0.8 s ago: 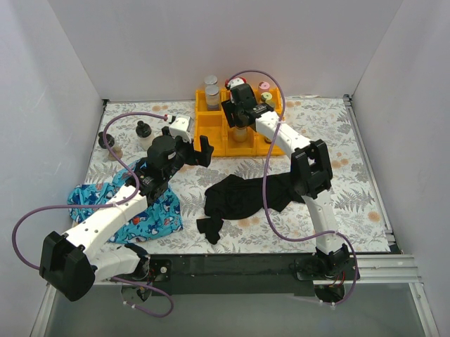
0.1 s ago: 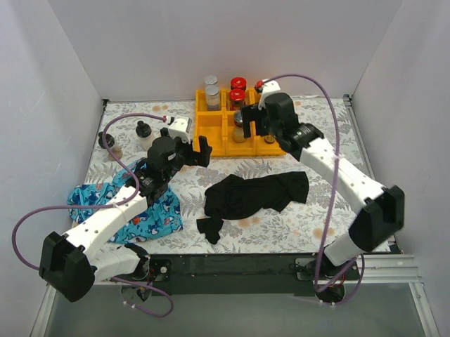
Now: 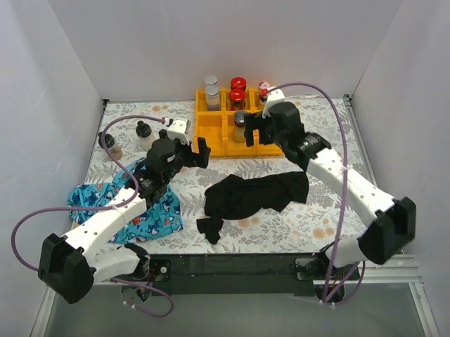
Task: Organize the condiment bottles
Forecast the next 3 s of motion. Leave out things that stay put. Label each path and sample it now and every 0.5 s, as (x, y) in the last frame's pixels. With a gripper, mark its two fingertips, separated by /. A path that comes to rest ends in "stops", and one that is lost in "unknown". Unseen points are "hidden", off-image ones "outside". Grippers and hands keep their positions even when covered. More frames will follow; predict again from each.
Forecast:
robot's left gripper: (184, 143)/(209, 148) (166, 142)/(192, 142) (135, 136)/(157, 127) (137, 137)/(158, 130) (136, 130)/(156, 125) (140, 129)/(153, 126) (147, 117)/(161, 114)
robot's right gripper: (246, 133)/(269, 126) (274, 164)/(298, 158) (276, 172)/(300, 166) (277, 174)/(300, 167) (278, 173)/(302, 167) (279, 172)/(303, 166) (282, 172)/(306, 166)

